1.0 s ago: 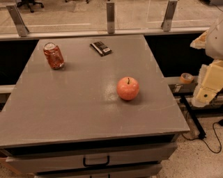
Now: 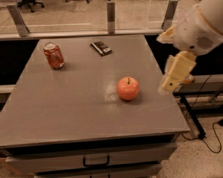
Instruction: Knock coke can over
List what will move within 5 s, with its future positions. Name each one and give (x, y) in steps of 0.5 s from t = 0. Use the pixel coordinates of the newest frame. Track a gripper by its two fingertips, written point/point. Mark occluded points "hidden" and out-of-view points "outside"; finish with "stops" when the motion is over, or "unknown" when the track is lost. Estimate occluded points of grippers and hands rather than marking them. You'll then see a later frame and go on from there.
robot gripper: (162, 91)/(158, 39) (127, 85)/(127, 36) (116, 83)/(118, 36) (98, 69)/(110, 28) (82, 64)/(99, 26) (68, 62)/(86, 27) (54, 60)/(74, 29) (53, 62)/(73, 32) (51, 67)/(71, 40) (47, 63)/(60, 43) (47, 57)/(54, 45)

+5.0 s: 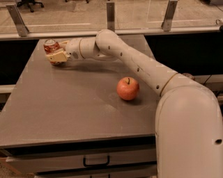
red coke can: (54, 52) (60, 46) (64, 44) (68, 45) (71, 46) (73, 54) (80, 62) (87, 68) (93, 69) (90, 73) (89, 74)
robot gripper: (47, 57)/(54, 45) (54, 52)/(59, 40) (59, 50)/(64, 39) (63, 52)/(67, 39) (67, 53)/(71, 40) (69, 61)/(73, 47) (75, 69)/(79, 56) (82, 75)/(86, 61) (88, 77)/(92, 63) (86, 80)/(90, 66) (85, 82)/(89, 68)

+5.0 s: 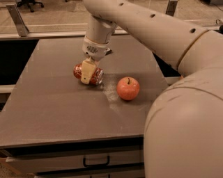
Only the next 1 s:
robot gripper: (85, 82)/(89, 68) (84, 84)/(91, 64) (85, 87)/(95, 52)

